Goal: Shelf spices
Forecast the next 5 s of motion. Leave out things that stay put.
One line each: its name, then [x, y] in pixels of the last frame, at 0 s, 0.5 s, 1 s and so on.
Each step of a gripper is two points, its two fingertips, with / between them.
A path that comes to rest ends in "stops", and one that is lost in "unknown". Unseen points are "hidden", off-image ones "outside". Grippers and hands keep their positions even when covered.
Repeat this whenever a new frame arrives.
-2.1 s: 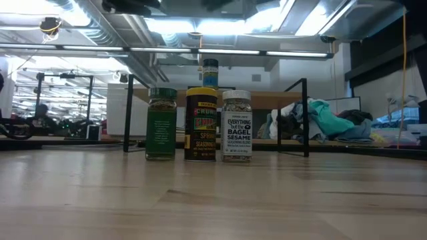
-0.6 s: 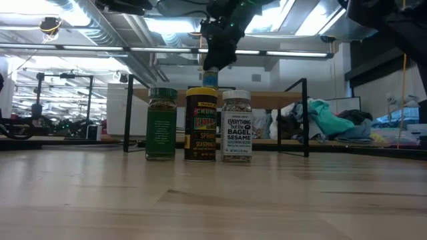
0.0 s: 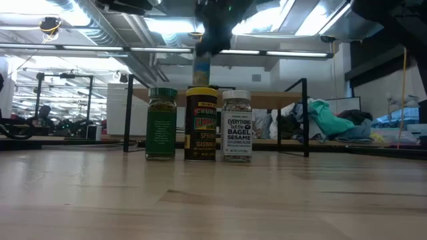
black-capped spice jar with olive label: [202, 65] hidden hidden [216, 28] [194, 87] [177, 99] [157, 113] [156, 120] [143, 95] [159, 103] [154, 109]
robot's left gripper: [145, 12]/[152, 9] [145, 14]/[151, 12] [143, 22]/[150, 21] [144, 26]/[151, 25] stops
robot's right gripper: [199, 56]/[202, 60] outside/[212, 4] outside [211, 25]/[216, 40] [193, 81]/[201, 90] [179, 89]/[186, 98] [159, 104]/[167, 110] [157, 102]/[166, 108] [144, 77]/[154, 85] [159, 86]/[166, 92] [152, 106]/[161, 109]

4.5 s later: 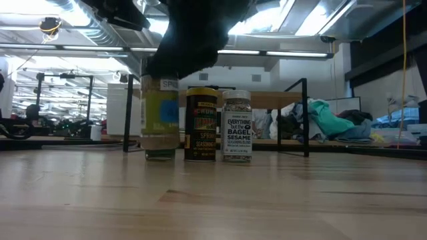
black-capped spice jar with olive label: [159, 103] [154, 109] [148, 114] [143, 119] stops
robot's left gripper: [143, 29]/[151, 27] [143, 29]/[151, 27] [143, 29]/[151, 27] [144, 29]/[151, 27] [144, 29]/[151, 27] [146, 30]/[152, 26] [156, 43]/[162, 39] [172, 34]/[177, 29] [167, 27]/[172, 22] [168, 39]/[172, 33] [168, 25]/[174, 21]
robot's right gripper: [159, 86]/[166, 92] [152, 106]/[161, 109] [148, 102]/[158, 109] [137, 75]/[154, 89] [142, 26]/[153, 30] [200, 32]/[200, 32] outside outside outside outside [288, 6]/[288, 6]

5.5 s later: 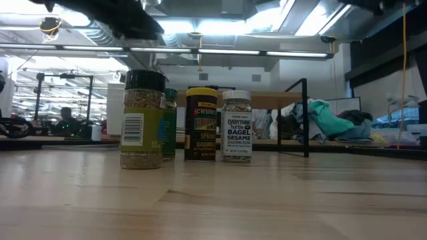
robot's left gripper: [158, 37]/[164, 32] [164, 58]/[169, 52] [176, 69]/[176, 68] [158, 41]/[158, 41] [139, 42]/[139, 42] [139, 53]/[139, 53] [143, 47]/[143, 47] [160, 35]/[156, 28] [166, 43]/[163, 35] [172, 65]/[160, 54] [168, 92]/[156, 89]
robot's right gripper: outside [340, 14]/[340, 14] [327, 26]/[327, 26] [333, 18]/[333, 18] [331, 21]/[331, 21] [330, 22]/[330, 22] [329, 22]/[329, 22] [329, 17]/[329, 17] [331, 9]/[331, 9] [332, 6]/[331, 6] [332, 5]/[332, 6]

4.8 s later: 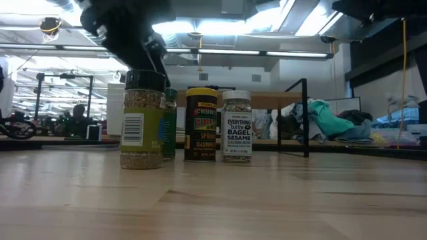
dark green spice jar: [161, 124] [162, 124] [163, 125] [164, 125] [164, 125] [170, 90] [176, 54] [175, 59] [175, 68] [174, 77] [177, 76]
robot's left gripper: [168, 87]/[156, 82] [172, 94]/[162, 91] [171, 96]/[162, 89] [173, 103]/[162, 97] [172, 110]/[166, 106] [169, 79]/[162, 74] [185, 37]/[179, 34] [178, 52]/[176, 52] [176, 61]/[174, 58] [181, 72]/[179, 69] [183, 72]/[181, 68]
robot's right gripper: [332, 6]/[332, 6] [332, 5]/[332, 6] [332, 5]/[332, 6] [332, 5]/[332, 6] [332, 6]/[332, 6] [332, 5]/[332, 6] [332, 5]/[332, 5] [333, 1]/[333, 2] outside stops

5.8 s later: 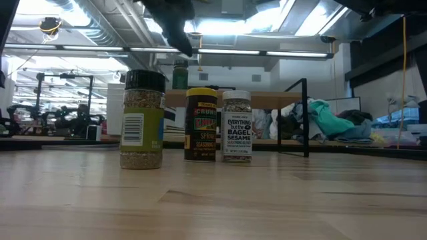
black-capped spice jar with olive label: [143, 119] [143, 119] [143, 119] [143, 119] [143, 119] [147, 120] [145, 78] [150, 69] [157, 70] [162, 73] [163, 76]
robot's left gripper: [191, 56]/[191, 51] outside [163, 50]/[155, 31] [156, 73]/[141, 58] [157, 90]/[141, 82] [160, 107]/[145, 102] [149, 77]/[134, 74] [159, 35]/[153, 36] [164, 55]/[162, 56] [165, 72]/[163, 72] [168, 72]/[167, 71]

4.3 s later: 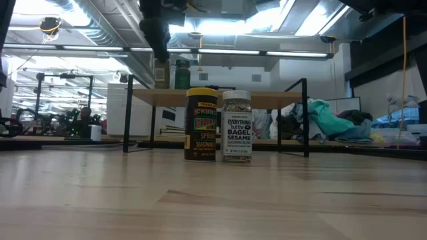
black-capped spice jar with olive label: [161, 71] [163, 76] [163, 76] [163, 78] [164, 81] [166, 82] [168, 82] [170, 81] [178, 58] [187, 38] [194, 53]
robot's left gripper: [165, 63]/[163, 63] [168, 73]/[166, 73] [168, 71]/[167, 70] [167, 67]/[166, 67] [168, 63]/[166, 63] [166, 76]/[157, 76] [168, 81]/[157, 82] [168, 93]/[158, 94] [170, 72]/[168, 72] [187, 46]/[189, 45] [200, 53]/[203, 51]

